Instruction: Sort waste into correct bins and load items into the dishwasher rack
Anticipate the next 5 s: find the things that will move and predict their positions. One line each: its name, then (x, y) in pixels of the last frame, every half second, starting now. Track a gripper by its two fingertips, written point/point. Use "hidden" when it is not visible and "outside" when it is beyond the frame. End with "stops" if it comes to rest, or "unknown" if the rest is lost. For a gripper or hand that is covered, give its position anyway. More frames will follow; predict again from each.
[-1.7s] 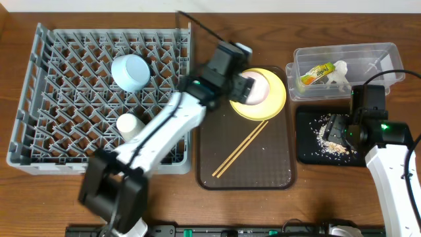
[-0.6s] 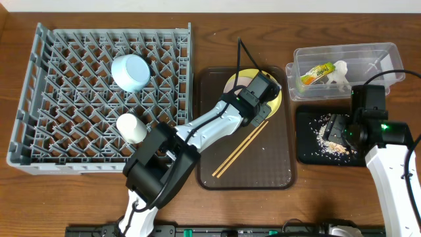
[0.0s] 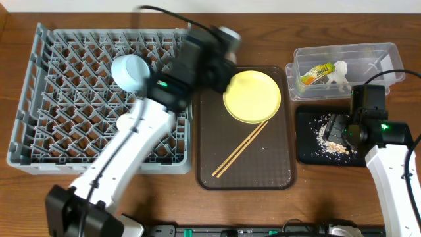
pink bowl: hidden (164, 73) (159, 80) (153, 89) (151, 92) stops
wooden chopstick: (238, 148) (238, 148) (238, 148) (238, 148) (238, 148) (238, 148) (238, 148) (236, 147) (233, 145) (228, 151) (219, 144)
wooden chopstick: (243, 149) (243, 149) (243, 149) (243, 149) (243, 149) (243, 149) (243, 149) (247, 152) (251, 155) stops
robot's left gripper: (239, 55)/(239, 56) (174, 53)/(174, 53) (153, 61)/(153, 61) (137, 74)/(139, 61) (110, 65)/(124, 52) (156, 76)/(186, 76) (214, 113)/(241, 126) (224, 135)/(246, 150) (229, 137)/(241, 146) (237, 151)/(238, 152) (233, 150)/(233, 151)

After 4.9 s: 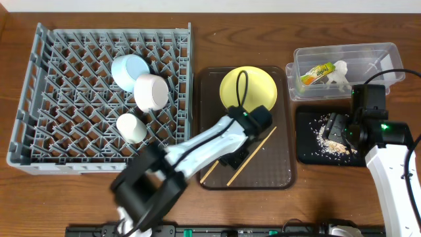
wooden chopstick: (224, 153) (197, 111) (180, 89) (178, 97) (177, 105) stops
wooden chopstick: (252, 156) (252, 156) (252, 156) (252, 156) (252, 156) (252, 156) (254, 158) (252, 147) (213, 104) (183, 87) (177, 95)
robot's left gripper: (230, 156)/(231, 156) (209, 109)/(210, 109) (185, 90)/(186, 90) (180, 91)/(197, 95) (230, 108)/(246, 119) (256, 149)/(269, 162) (260, 158)/(263, 162) (256, 162)/(256, 163) (218, 91)/(219, 91) (183, 81)/(190, 83) (197, 74)/(217, 81)

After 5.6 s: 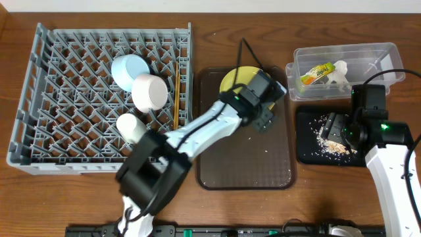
yellow plate: (248, 92) (239, 93) (225, 82) (210, 68) (199, 72) (188, 75) (176, 79) (180, 83) (183, 86) stops
robot's left gripper: (264, 98)/(279, 114) (263, 111)/(267, 116) (262, 114)/(262, 115) (239, 70)/(240, 71) (193, 52)/(193, 52) (185, 47)/(185, 46) (180, 55)/(182, 54) (157, 72)/(175, 65) (115, 109)/(144, 101) (103, 133)/(137, 126) (94, 147)/(132, 141)
robot's right gripper: (330, 128)/(358, 139) (330, 128)/(358, 139) (330, 128)/(358, 139) (330, 128)/(358, 139) (330, 128)/(358, 139) (330, 128)/(358, 139) (330, 128)/(358, 139) (319, 110)/(347, 119) (303, 111)/(331, 113) (315, 115)/(351, 118) (315, 135)/(352, 137)

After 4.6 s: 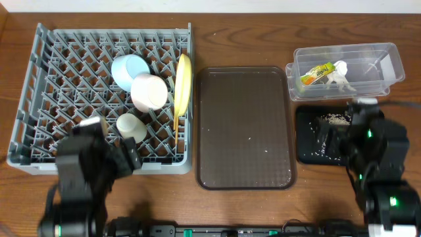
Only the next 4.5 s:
robot's left gripper: (101, 137)/(136, 131) (94, 147)/(132, 141) (94, 147)/(132, 141) (94, 147)/(133, 141) (94, 147)/(133, 142) (94, 147)/(133, 142) (94, 148)/(133, 142) (104, 151)/(139, 147) (106, 131)/(140, 128) (107, 131)/(141, 129)
robot's right gripper: (316, 119)/(353, 121) (315, 137)/(352, 139) (316, 142)/(353, 144) (322, 128)/(360, 129) (309, 135)/(343, 135) stops

